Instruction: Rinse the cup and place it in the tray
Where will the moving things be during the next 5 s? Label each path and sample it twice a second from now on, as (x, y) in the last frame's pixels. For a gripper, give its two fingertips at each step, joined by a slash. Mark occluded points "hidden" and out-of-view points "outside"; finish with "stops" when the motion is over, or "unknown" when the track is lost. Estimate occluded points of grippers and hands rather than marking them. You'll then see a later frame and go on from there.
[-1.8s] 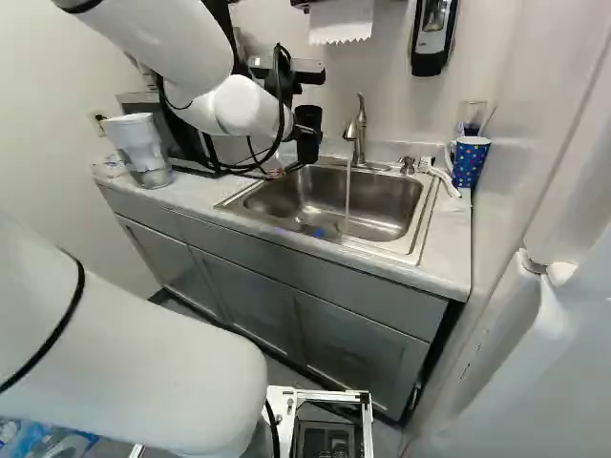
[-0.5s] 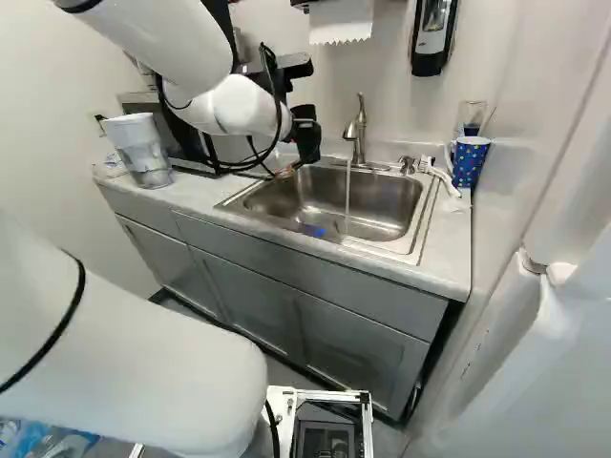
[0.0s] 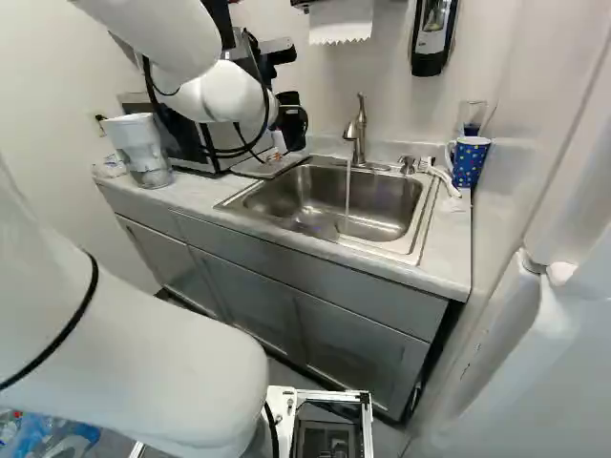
black plastic cup: (291, 121) (279, 117) (267, 113) (264, 114) (265, 118) (266, 129) (267, 140) (268, 149) (268, 144) (265, 141) (265, 146)
black robot gripper: (280, 123)/(305, 119) (267, 117)/(293, 114) (255, 111)/(280, 108) (252, 112)/(277, 109) (253, 116)/(277, 114) (254, 128)/(277, 125) (255, 138)/(278, 136) (257, 146)/(280, 144) (257, 141)/(280, 139) (254, 138)/(277, 135) (254, 144)/(277, 141)

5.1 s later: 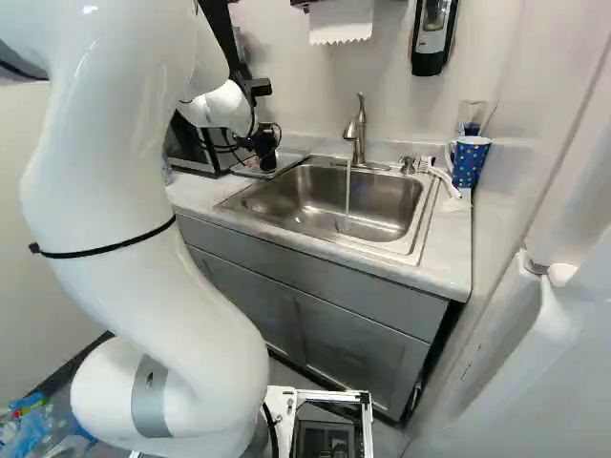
black robot gripper: (254, 145)/(277, 142) (250, 144)/(281, 141) (245, 143)/(285, 140) (243, 134)/(284, 131) (241, 123)/(283, 120) (243, 112)/(286, 109) (255, 108)/(299, 106) (268, 108)/(312, 106) (282, 108)/(327, 106) (296, 105)/(343, 103) (300, 102)/(347, 101)

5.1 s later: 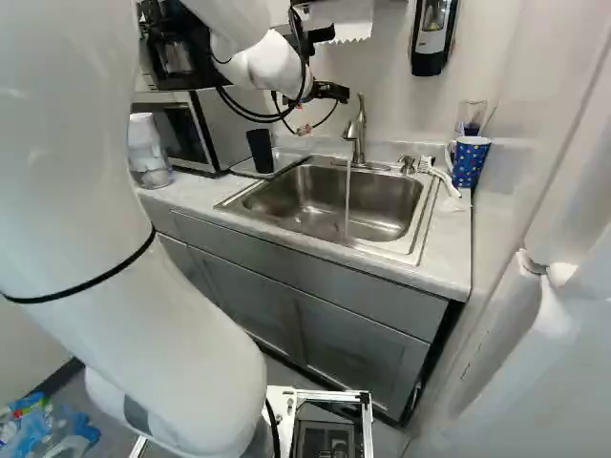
black robot gripper: (301, 102)/(347, 100) (308, 96)/(353, 94) (316, 89)/(359, 87) (323, 86)/(365, 84) stops

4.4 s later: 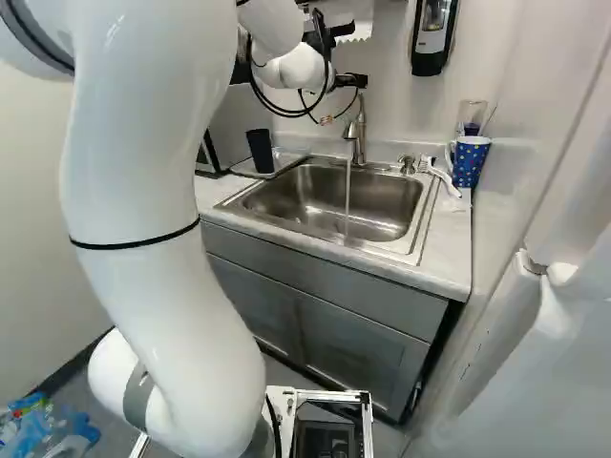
black robot gripper: (325, 87)/(367, 85) (323, 88)/(365, 87) (321, 89)/(364, 88) (319, 92)/(363, 92) (316, 97)/(361, 96) (314, 100)/(360, 98) (310, 89)/(358, 88) (299, 85)/(346, 84) (287, 96)/(335, 95) (278, 117)/(326, 115) (272, 142)/(321, 138)

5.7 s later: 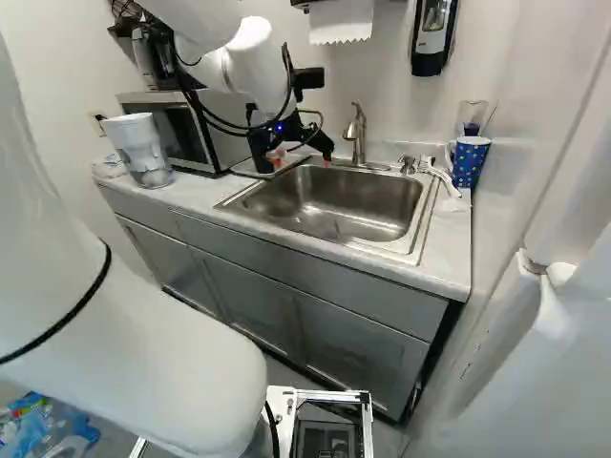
black plastic cup: (261, 151) (261, 151) (261, 151) (261, 151) (263, 150) (269, 148) (278, 144) (280, 141) (275, 139) (268, 137) (270, 134)
metal faucet handle: (359, 112) (359, 112) (359, 112) (359, 112) (360, 111) (365, 110) (370, 107) (368, 105) (356, 104) (344, 103) (342, 102)
black robot gripper: (277, 166)/(327, 165) (286, 167)/(337, 167) stops

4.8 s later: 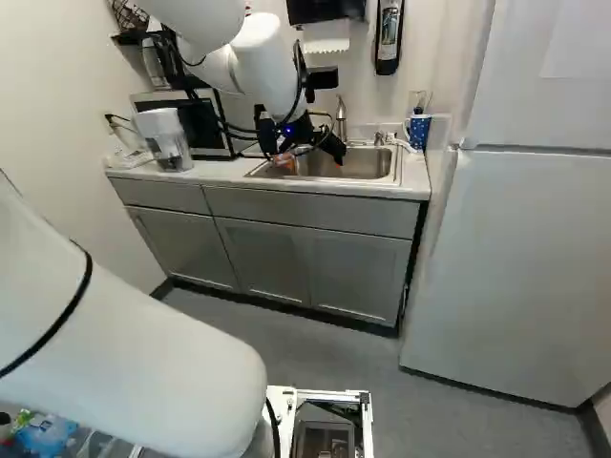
black robot gripper: (288, 167)/(339, 168) (288, 167)/(339, 168) (288, 168)/(339, 169) (287, 170)/(338, 170) (285, 175)/(336, 176) (282, 182)/(333, 183) (279, 189)/(329, 189) (271, 201)/(322, 200) (263, 211)/(315, 209) (256, 220)/(310, 217) (253, 224)/(307, 221)

